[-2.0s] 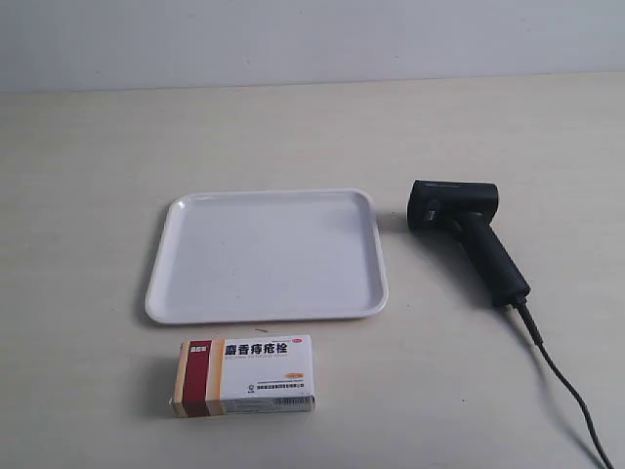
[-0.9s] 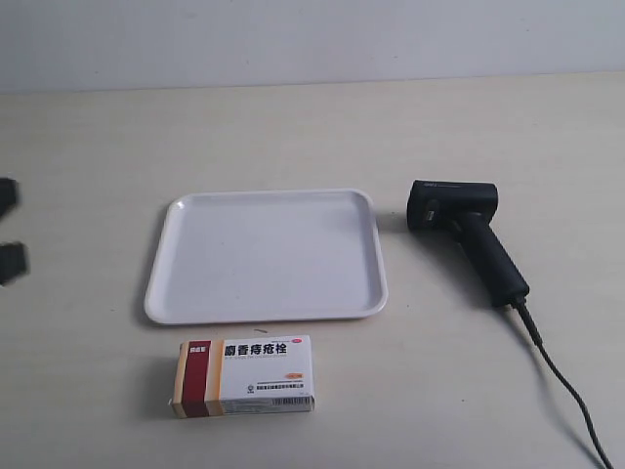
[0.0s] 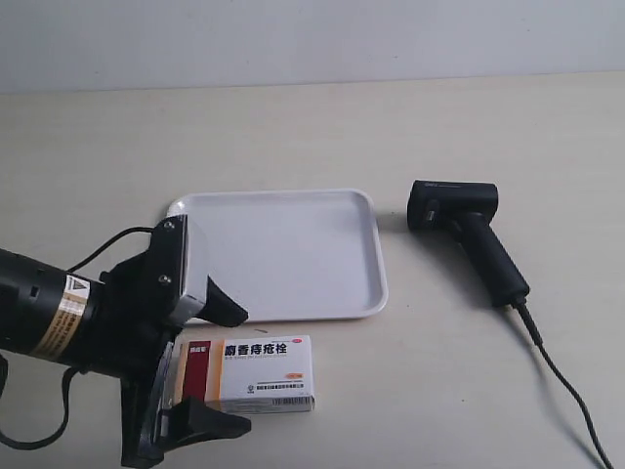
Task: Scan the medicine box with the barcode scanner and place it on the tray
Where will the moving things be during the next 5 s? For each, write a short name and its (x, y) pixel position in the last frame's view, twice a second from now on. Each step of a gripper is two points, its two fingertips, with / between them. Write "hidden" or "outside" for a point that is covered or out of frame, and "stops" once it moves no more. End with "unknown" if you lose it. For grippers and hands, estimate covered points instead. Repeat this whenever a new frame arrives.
white and red medicine box: (243, 376) (246, 375) (223, 269) (227, 232) (236, 234) (235, 232) (226, 233) (226, 232) (246, 228) (253, 233) (252, 238)
black corded barcode scanner: (469, 235) (469, 235) (469, 235) (469, 235) (469, 235) (475, 230) (478, 210) (470, 202) (473, 206) (467, 210) (459, 215)
robot's left gripper: (247, 326)/(251, 429) (245, 350)/(248, 409) (236, 231)/(242, 287) (233, 223)/(237, 269) (236, 213)/(240, 259) (236, 213)/(240, 259) (217, 206)/(223, 250) (217, 216)/(224, 258) (232, 217)/(240, 260) (241, 219)/(257, 257) (231, 212)/(263, 274)
robot's right gripper: outside outside outside (491, 209)/(537, 206) (428, 228)/(493, 214) (445, 227)/(493, 211) (464, 193)/(512, 164) (435, 202)/(477, 167) (438, 195)/(483, 167) (442, 217)/(487, 202) (426, 220)/(479, 203)

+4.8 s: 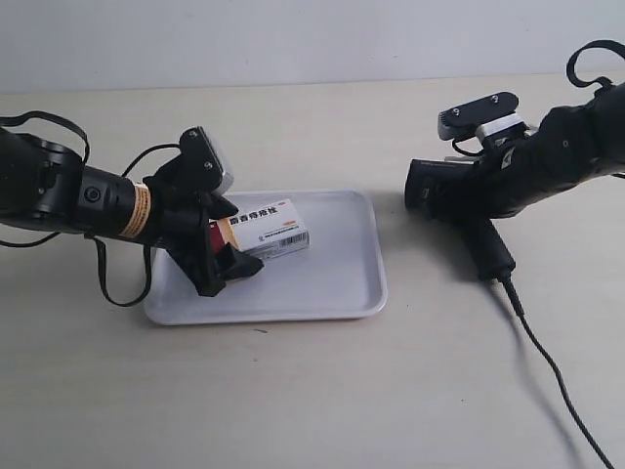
robot's left gripper: (236, 217)/(261, 269) (218, 167)/(256, 232) (189, 139)/(191, 141) (23, 244)/(25, 245) outside outside outside stops
robot's right gripper: (438, 214)/(483, 200) (433, 173)/(505, 151) (589, 73)/(591, 73) outside outside outside outside outside outside outside outside

